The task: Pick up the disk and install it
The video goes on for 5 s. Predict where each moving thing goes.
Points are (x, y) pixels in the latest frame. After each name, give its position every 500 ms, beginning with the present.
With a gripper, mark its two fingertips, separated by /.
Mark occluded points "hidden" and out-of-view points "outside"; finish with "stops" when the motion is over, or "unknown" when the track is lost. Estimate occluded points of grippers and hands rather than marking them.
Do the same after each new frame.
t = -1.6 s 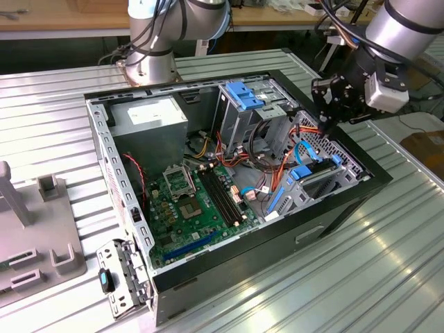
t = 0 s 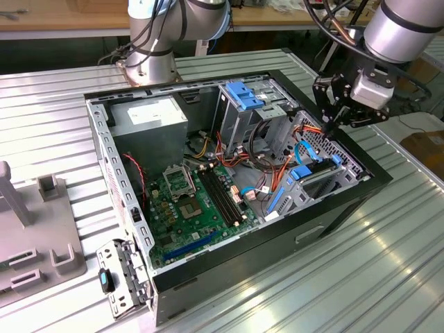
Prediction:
black power connector with orange wires: (326, 134) (327, 135) (328, 136) (327, 138) (326, 139) (325, 141) (325, 144) (325, 147) (326, 150) (326, 153) (326, 155)
gripper: (328, 129)/(332, 130) (330, 131)/(334, 132) (332, 133)/(335, 135) (331, 135)/(334, 137) (329, 136)/(332, 138) (329, 138)/(332, 140) (327, 140)/(329, 143) (331, 147)/(334, 149) (332, 151)/(335, 153) stops

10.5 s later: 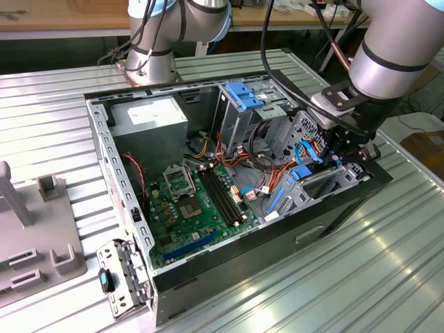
gripper: (327, 158)/(330, 161) (325, 155)/(332, 164) (326, 152)/(333, 161) (329, 145)/(336, 154) (329, 145)/(336, 153) (329, 145)/(336, 153) (327, 146)/(334, 154) (320, 149)/(327, 158) (310, 153)/(317, 162) (303, 155)/(310, 164) (303, 155)/(310, 164)

